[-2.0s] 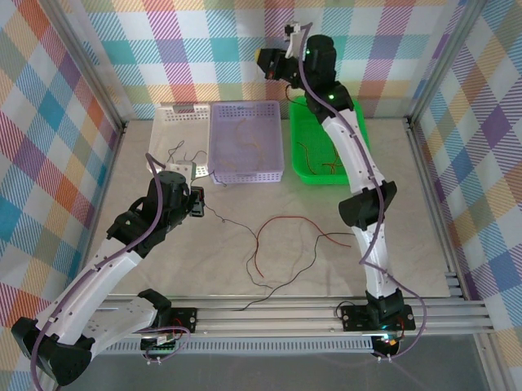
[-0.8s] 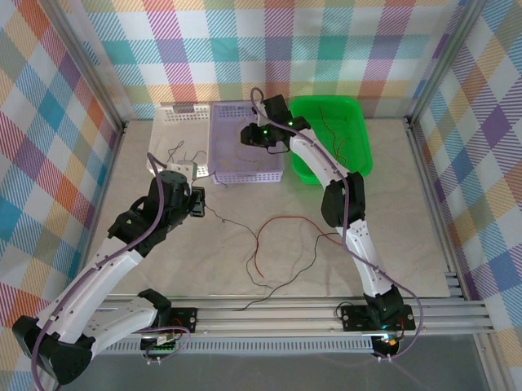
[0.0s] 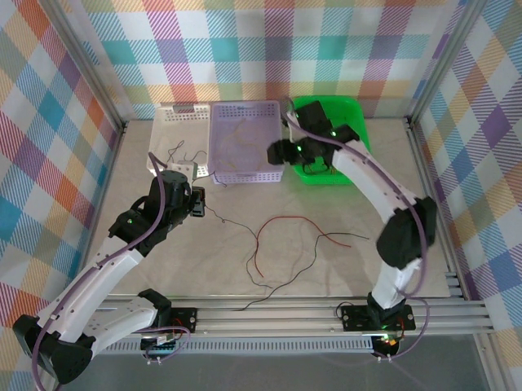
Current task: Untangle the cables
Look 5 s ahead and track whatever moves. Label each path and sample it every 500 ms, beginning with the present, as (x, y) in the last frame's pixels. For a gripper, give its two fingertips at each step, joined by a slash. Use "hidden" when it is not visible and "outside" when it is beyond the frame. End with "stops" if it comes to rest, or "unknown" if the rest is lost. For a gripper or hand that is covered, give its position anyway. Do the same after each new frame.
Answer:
black cable: (230, 223) (230, 223) (230, 223) (230, 223) (229, 222) (227, 220) (217, 209) (186, 166) (183, 131) (187, 107) (175, 85)
black cable: (303, 267) (303, 267) (303, 267) (299, 260) (297, 246) (304, 236) (309, 230) (304, 234) (300, 237) (297, 241) (296, 243)
robot's left gripper: (198, 189)/(198, 189) (198, 189)/(198, 189) (198, 189)/(198, 189) (197, 189)/(197, 189) (197, 189)/(197, 189) (196, 189)/(196, 189) (184, 167)/(184, 167) (163, 122)/(163, 122) (148, 65)/(148, 65) (159, 15)/(159, 15) (119, 5)/(119, 5)
robot's right gripper: (271, 157)/(287, 157) (301, 231)/(320, 231) (308, 247)/(320, 249) (307, 231)/(307, 231) (316, 199)/(316, 199) (328, 182)/(328, 182) (322, 202)/(322, 202) (320, 203)/(320, 203) (316, 207)/(316, 207) (314, 208)/(314, 208) (314, 211)/(314, 211)

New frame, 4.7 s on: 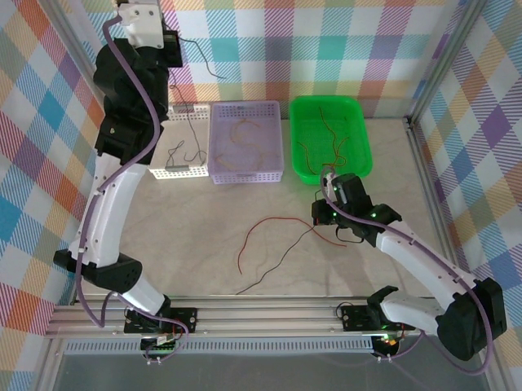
black cable: (187, 95) (167, 78) (161, 105) (179, 125) (188, 136) (188, 141) (188, 143) (184, 144) stops
black cable: (296, 242) (295, 244) (295, 244) (295, 244) (295, 244) (295, 245) (294, 247) (294, 248) (291, 250) (286, 232) (286, 229)
robot's left gripper: (149, 10)/(149, 10) (122, 12)/(122, 12) (129, 56)/(129, 56) (155, 91)/(155, 91) (178, 132)/(178, 132) (169, 153)/(169, 153) (163, 146)/(172, 141) (147, 152)/(156, 145) (141, 154)/(157, 143) (185, 140)/(206, 127) (218, 173)/(239, 173)
robot's right gripper: (314, 208)/(314, 208) (314, 212)/(314, 212) (313, 212)/(313, 212) (312, 214)/(312, 214) (314, 213)/(314, 213) (314, 215)/(314, 215) (311, 217)/(311, 217) (310, 219)/(310, 219) (307, 221)/(307, 221) (298, 202)/(298, 202) (295, 196)/(295, 196)

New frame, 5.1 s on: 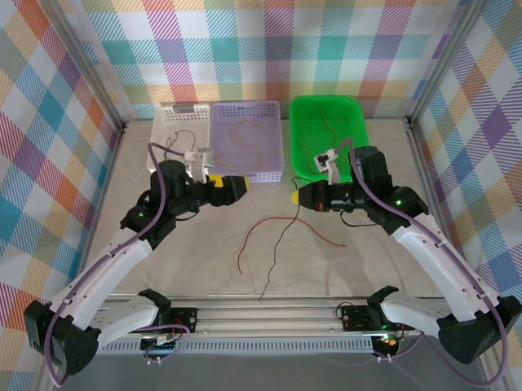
black cable: (285, 228) (281, 230) (277, 231) (272, 233) (270, 242) (247, 221) (207, 166) (190, 138) (177, 113) (167, 110) (174, 102)
robot's left gripper: (228, 178)/(247, 180) (255, 206)/(270, 214) (274, 221)/(285, 233) (281, 227)/(285, 231) (277, 223)/(277, 223) (256, 205)/(256, 205) (203, 141)/(203, 141) (171, 102)/(171, 102) (160, 75)/(160, 75) (167, 87)/(167, 87) (172, 86)/(172, 86)
robot's right gripper: (293, 198)/(293, 198) (290, 196)/(290, 196) (282, 186)/(282, 186) (280, 190)/(280, 190) (284, 192)/(284, 192) (305, 187)/(318, 189) (317, 204)/(339, 204) (330, 219)/(356, 215) (324, 228)/(347, 223) (323, 228)/(343, 223) (321, 230)/(340, 223)

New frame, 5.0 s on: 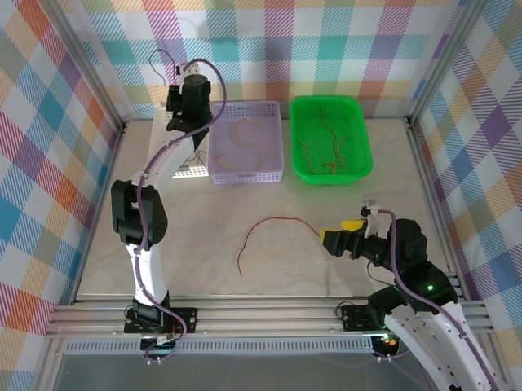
black cable: (174, 102) (166, 82) (177, 115) (176, 134) (180, 139) (184, 141) (188, 142) stops
robot's left gripper: (173, 87)/(173, 87) (164, 67)/(164, 67) (177, 107)/(177, 107) (182, 136)/(182, 136) (193, 149)/(193, 149) (195, 149)/(195, 149) (192, 153)/(198, 150) (182, 144)/(203, 137) (168, 134)/(196, 121) (161, 175)/(190, 162) (163, 174)/(193, 165)
robot's right gripper: (321, 230)/(340, 223) (321, 231)/(339, 224) (321, 232)/(338, 224) (321, 232)/(337, 225) (320, 232)/(336, 225) (319, 232)/(334, 225) (318, 231)/(333, 225) (315, 231)/(331, 226) (310, 225)/(329, 225) (295, 221)/(316, 217) (296, 225)/(317, 217)

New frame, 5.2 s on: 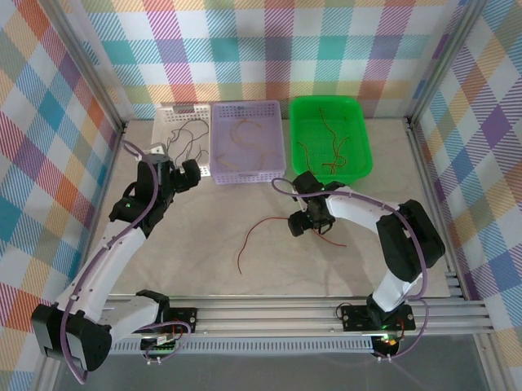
red cable: (283, 236) (283, 236) (284, 236) (275, 238) (281, 218) (303, 184) (325, 149) (334, 138) (333, 142) (327, 149) (324, 150)
robot's right gripper: (297, 229)/(318, 221) (296, 227)/(315, 219) (302, 223)/(310, 220) (297, 235)/(297, 235) (298, 217)/(298, 217) (322, 180)/(322, 180) (348, 139)/(348, 139) (360, 123)/(360, 123) (348, 132)/(348, 132) (340, 141)/(340, 141) (333, 137)/(333, 137)

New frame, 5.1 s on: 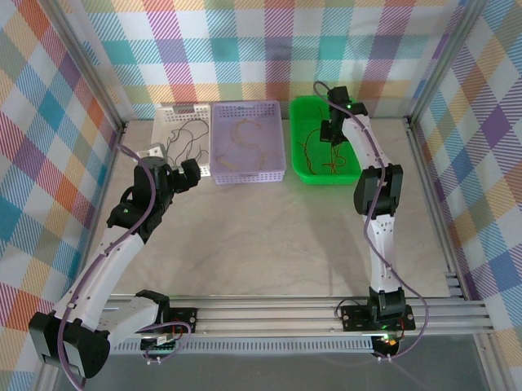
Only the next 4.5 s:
robot's left gripper: (160, 173)/(190, 164) (162, 173)/(192, 164) (163, 173)/(194, 164) (163, 174)/(194, 167) (159, 169)/(192, 162) (152, 191)/(183, 180) (148, 207)/(180, 198) (152, 205)/(183, 201) (145, 202)/(174, 195) (166, 199)/(193, 197)
robot's right gripper: (331, 138)/(331, 138) (326, 140)/(326, 140) (321, 133)/(330, 135) (318, 107)/(346, 113) (343, 149)/(373, 152) (358, 183)/(388, 190) (359, 186)/(388, 191) (348, 192)/(376, 194) stops

